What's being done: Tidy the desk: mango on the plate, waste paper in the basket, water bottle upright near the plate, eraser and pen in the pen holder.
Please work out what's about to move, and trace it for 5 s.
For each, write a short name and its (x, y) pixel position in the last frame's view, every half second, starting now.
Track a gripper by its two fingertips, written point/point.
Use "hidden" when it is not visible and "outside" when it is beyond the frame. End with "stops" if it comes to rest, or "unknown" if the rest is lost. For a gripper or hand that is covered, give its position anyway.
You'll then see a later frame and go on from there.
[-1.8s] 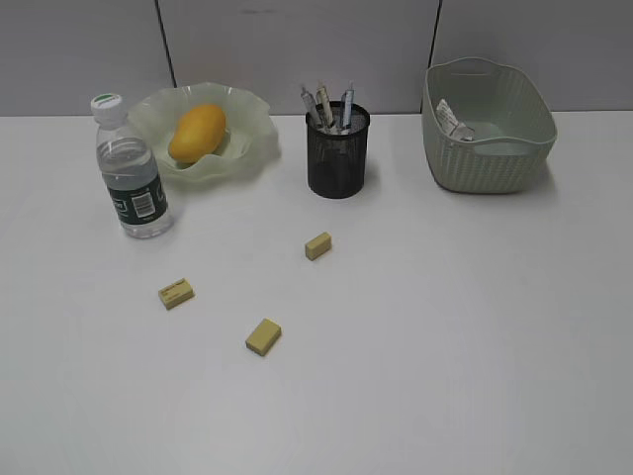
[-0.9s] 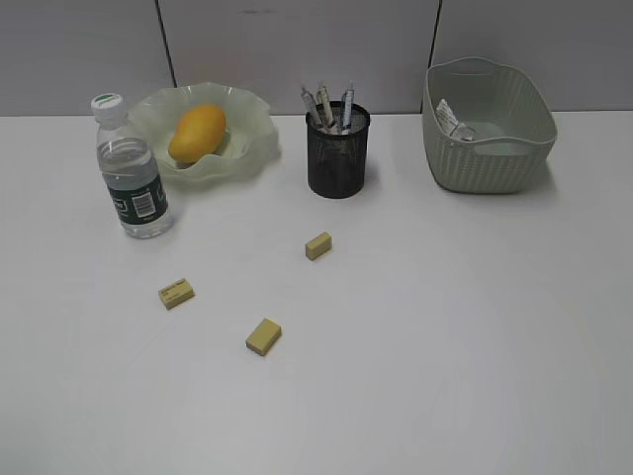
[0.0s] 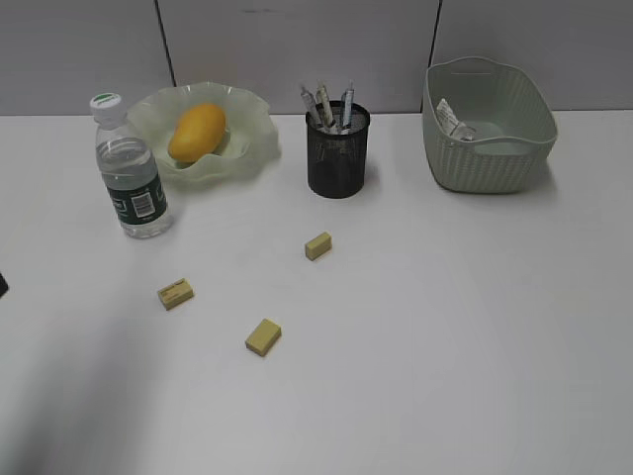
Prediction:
yellow eraser with printed text: (176, 294) (176, 294) (176, 294) (176, 294) hidden (179, 296) (197, 274) hidden hidden hidden hidden
robot's left gripper: outside (95, 251)/(122, 282) (155, 259)/(176, 288) (170, 268)/(189, 295) (167, 281)/(183, 305) (172, 290)/(179, 300) (186, 268)/(194, 279) (273, 164)/(286, 172) (290, 29)/(307, 33) (289, 42)/(306, 44) (316, 40)/(333, 42)

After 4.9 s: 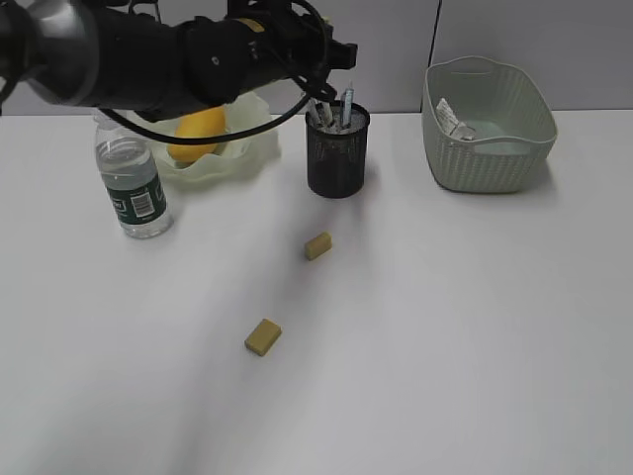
robot's left gripper: (314, 34)/(331, 37) (334, 64)/(350, 66) (341, 91)/(356, 93) (342, 98)/(357, 100) (333, 96)/(366, 101) (341, 78)/(376, 86) (340, 50)/(377, 64) (310, 22)/(349, 40) outside/(241, 3) outside outside

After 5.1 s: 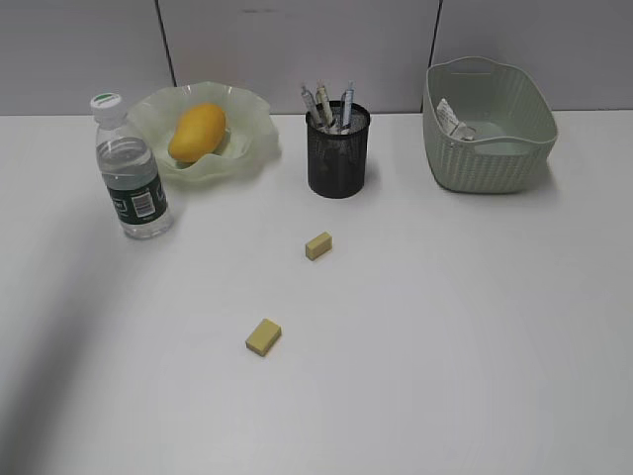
robot's right gripper: outside outside outside outside outside outside outside outside outside outside (472, 119)/(531, 102)

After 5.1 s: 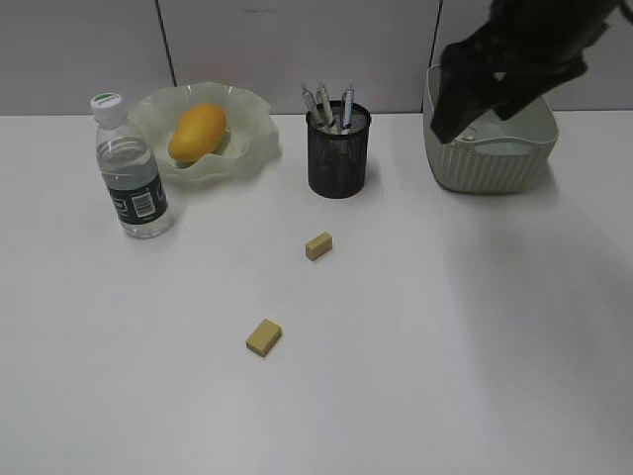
plain yellow eraser: (318, 245) (318, 245) (318, 245) (318, 245) (318, 245) (318, 245) (320, 247) (338, 245) (297, 170) (320, 100) (347, 80)
robot's right gripper: (432, 131)/(484, 111) (346, 173)/(385, 153) (313, 196)/(348, 177) (298, 221)/(333, 202) (301, 238)/(336, 220) (299, 248)/(334, 230) (301, 251)/(333, 234) (324, 248)/(343, 238) (280, 172)/(303, 168) (310, 93)/(334, 87) (341, 82)/(365, 77)

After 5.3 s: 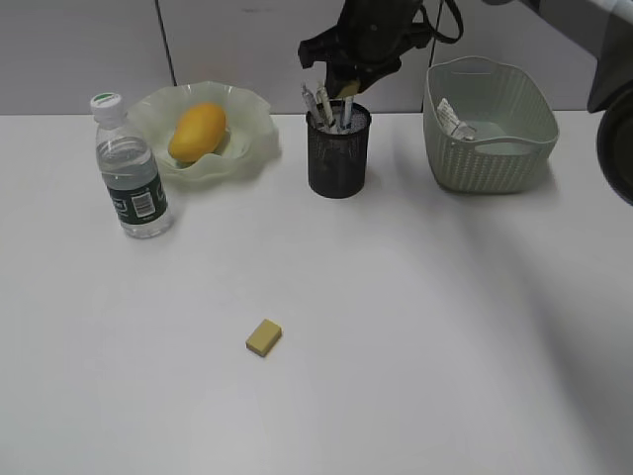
plain yellow eraser: (346, 88) (341, 98) (339, 106) (340, 109) hidden hidden hidden hidden hidden hidden hidden
robot's right gripper: (333, 92)/(356, 88) (327, 102)/(349, 99) (328, 107)/(350, 102) (328, 109)/(350, 105) (320, 111)/(357, 104) (328, 102)/(370, 94) (331, 33)/(379, 31) outside (574, 8)/(626, 5) outside outside

